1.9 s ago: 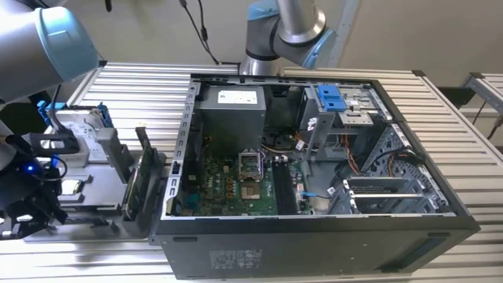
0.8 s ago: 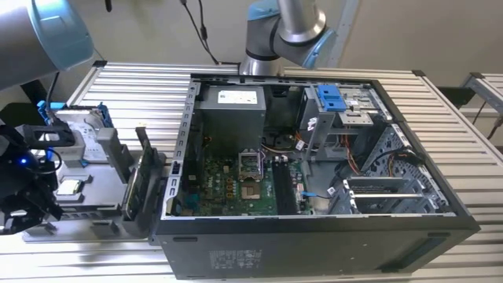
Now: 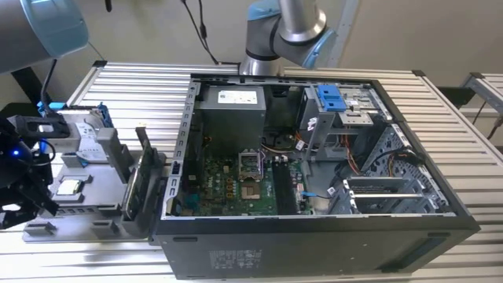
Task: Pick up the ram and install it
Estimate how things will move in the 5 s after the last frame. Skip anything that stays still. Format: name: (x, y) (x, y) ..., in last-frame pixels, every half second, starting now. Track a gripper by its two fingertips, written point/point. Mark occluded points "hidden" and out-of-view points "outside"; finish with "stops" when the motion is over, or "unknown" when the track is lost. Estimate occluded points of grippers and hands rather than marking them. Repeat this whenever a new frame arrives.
RAM stick: (57, 211) (56, 208) (54, 205) (53, 203) (51, 199) (47, 195) (44, 190) (41, 187) (37, 184) (34, 181) (31, 178)
gripper: (53, 213)/(53, 215) (52, 209)/(51, 211) (52, 207)/(51, 209) (51, 204)/(49, 206) (47, 200)/(46, 203) (43, 196)/(42, 198) (39, 192)/(38, 194) (35, 188)/(34, 190) (32, 185)/(31, 187) (29, 181)/(28, 184) (27, 179)/(25, 182)

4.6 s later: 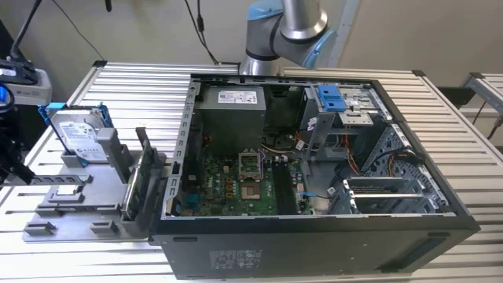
RAM stick: (33, 180) (30, 178) (28, 175) (25, 173) (23, 170) (19, 166) (15, 162) (11, 157) (8, 152) (4, 147) (1, 142)
gripper: (29, 181)/(27, 184) (26, 178)/(25, 181) (24, 176)/(22, 178) (21, 173)/(19, 176) (19, 171)/(17, 173) (16, 168)/(15, 171) (11, 163)/(10, 166) (6, 158)/(5, 160) (2, 153)/outside outside outside

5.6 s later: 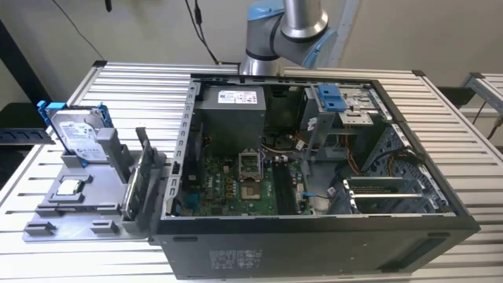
RAM stick: (0, 137) (0, 134) (3, 134) (7, 134) (21, 134) (34, 134) (47, 134) (57, 134) (65, 134) (71, 134) (77, 134)
gripper: outside outside outside (1, 134)/outside (18, 134)/(16, 137) (34, 134)/(32, 137) (45, 134)/(43, 137) (55, 134)/(53, 137) (61, 134)/(60, 136) (67, 134)/(66, 136) (75, 134)/(73, 136)

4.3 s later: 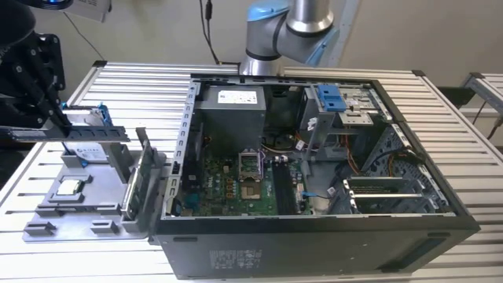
RAM stick: (69, 134) (75, 134) (80, 134) (86, 134) (97, 134) (113, 134) (128, 134) (139, 134) (151, 134) (162, 134) (177, 134)
gripper: (65, 134)/(64, 136) (72, 134)/(70, 136) (77, 134)/(76, 136) (82, 134)/(81, 136) (91, 134)/(90, 136) (110, 133)/(109, 136) (127, 133)/(126, 136) (139, 133)/(139, 136) (149, 133)/(149, 136) (162, 133)/(161, 136) (174, 133)/(174, 136)

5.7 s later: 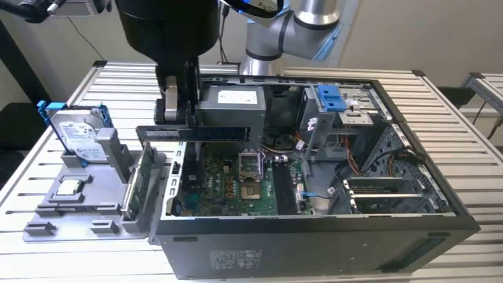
RAM stick: (193, 134) (208, 134) (219, 134) (227, 134) (235, 134) (244, 134) (253, 134) (262, 134) (272, 134) (283, 134) (295, 134)
gripper: (191, 133)/(191, 136) (206, 133)/(206, 135) (217, 133)/(217, 135) (223, 133)/(223, 135) (231, 133)/(231, 135) (238, 133)/(238, 135) (246, 133)/(246, 135) (255, 133)/(256, 135) (268, 132)/(268, 135) (279, 132)/(279, 135) (290, 132)/(290, 135)

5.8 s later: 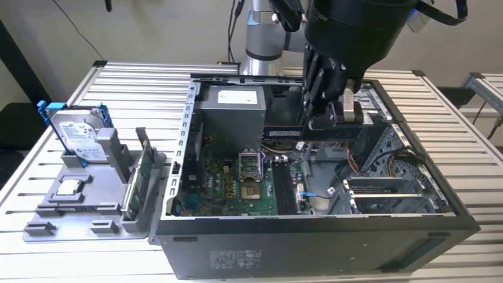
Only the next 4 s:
RAM stick: (314, 134) (323, 134) (332, 134) (333, 134) (333, 132) (331, 130) (327, 126) (324, 122) (321, 117)
gripper: (306, 132)/(306, 135) (315, 132)/(316, 135) (322, 132)/(323, 134) (324, 132)/(325, 134) (324, 131)/(325, 134) (323, 128)/(324, 131) (320, 124)/(321, 126) (317, 121)/(318, 123) (315, 117)/(316, 119)

